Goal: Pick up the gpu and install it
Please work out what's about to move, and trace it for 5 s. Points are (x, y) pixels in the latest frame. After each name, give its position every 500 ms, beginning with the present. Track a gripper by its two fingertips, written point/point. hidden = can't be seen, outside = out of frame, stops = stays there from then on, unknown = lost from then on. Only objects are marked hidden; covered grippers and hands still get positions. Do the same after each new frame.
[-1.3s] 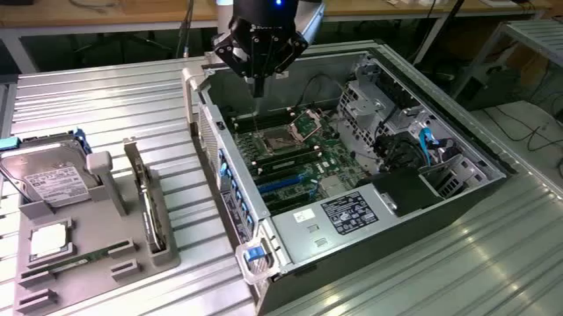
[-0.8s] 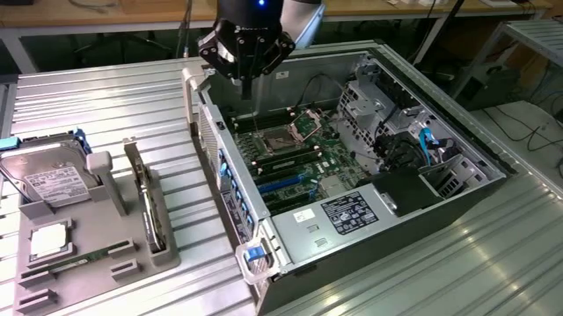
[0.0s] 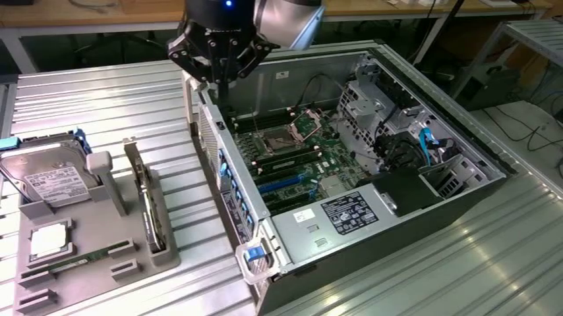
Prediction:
gripper: (223, 98)/(223, 99) (210, 101)/(210, 101) (190, 104)/(190, 104) (176, 107)/(176, 107) (157, 110)/(157, 110) (145, 112)/(145, 112) (133, 114)/(133, 114) (120, 117)/(120, 117) (112, 118)/(112, 118) stops

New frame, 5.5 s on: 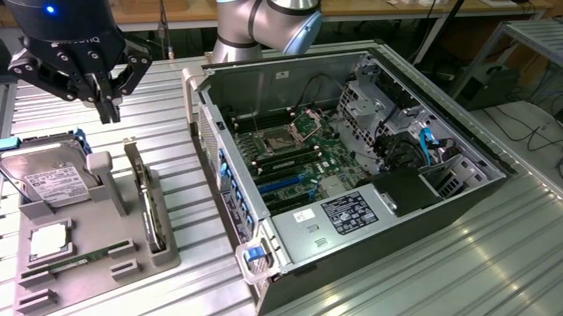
gripper: (113, 118)/(110, 118) (124, 116)/(99, 119) (132, 113)/(89, 119) (132, 114)/(88, 120) (133, 116)/(88, 123) (134, 123)/(89, 131) (136, 129)/(90, 138) stops

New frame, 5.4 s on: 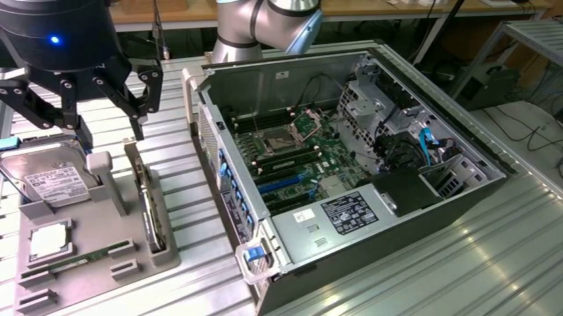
gripper: (137, 135)/(91, 143) (138, 136)/(92, 145) (138, 137)/(93, 146) (139, 138)/(94, 148) (141, 143)/(98, 154) (143, 148)/(99, 159) (144, 152)/(101, 162) (145, 156)/(103, 166) (147, 160)/(105, 171) (148, 165)/(107, 176) (150, 170)/(110, 181)

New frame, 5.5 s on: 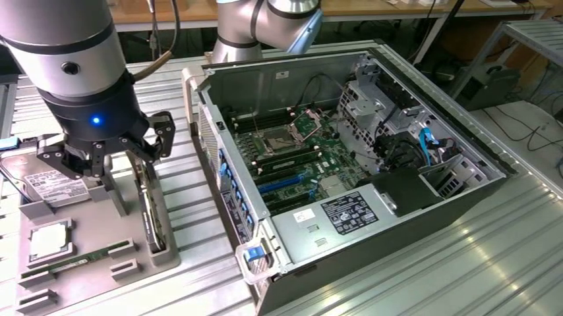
gripper: (151, 174)/(112, 185) (153, 179)/(115, 190) (154, 183)/(116, 193) (155, 186)/(118, 197) (156, 190)/(119, 201) (157, 193)/(122, 204) (160, 196)/(125, 207) (162, 199)/(128, 209) (163, 202)/(130, 212) (164, 204)/(131, 215) (165, 207)/(132, 217)

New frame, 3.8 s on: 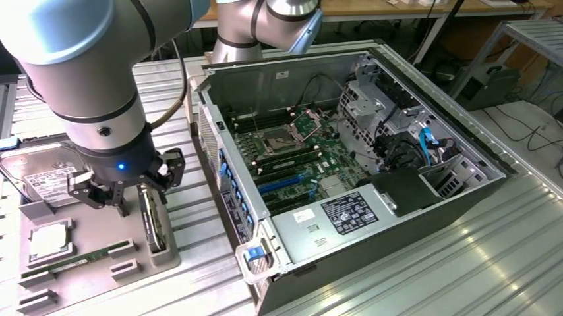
gripper: (163, 200)/(129, 211) (164, 203)/(130, 214) (165, 206)/(132, 217) (165, 207)/(132, 217) (165, 207)/(132, 217) (160, 209)/(137, 216) (160, 209)/(138, 216) (158, 210)/(140, 215) (159, 209)/(142, 215) stops

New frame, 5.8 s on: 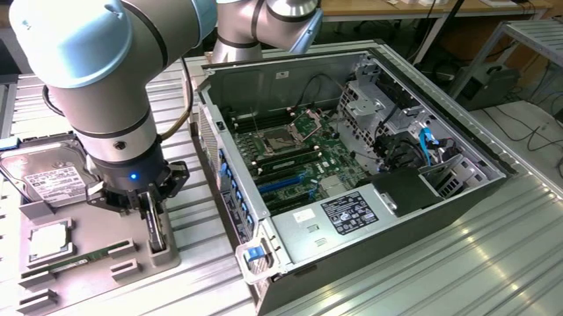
graphics card: (147, 201) (147, 201) (146, 200) (146, 200) (146, 199) (145, 194) (143, 189) (141, 183) (138, 175) (136, 167) (133, 158)
gripper: (161, 209)/(147, 213) (160, 209)/(148, 213) (160, 209)/(148, 213) (160, 209)/(148, 213) (159, 207)/(147, 211) (157, 202)/(145, 206) (155, 196)/(143, 199) (153, 189)/(140, 192) (150, 181)/(137, 185) (148, 173)/(133, 177) (144, 163)/(129, 167)

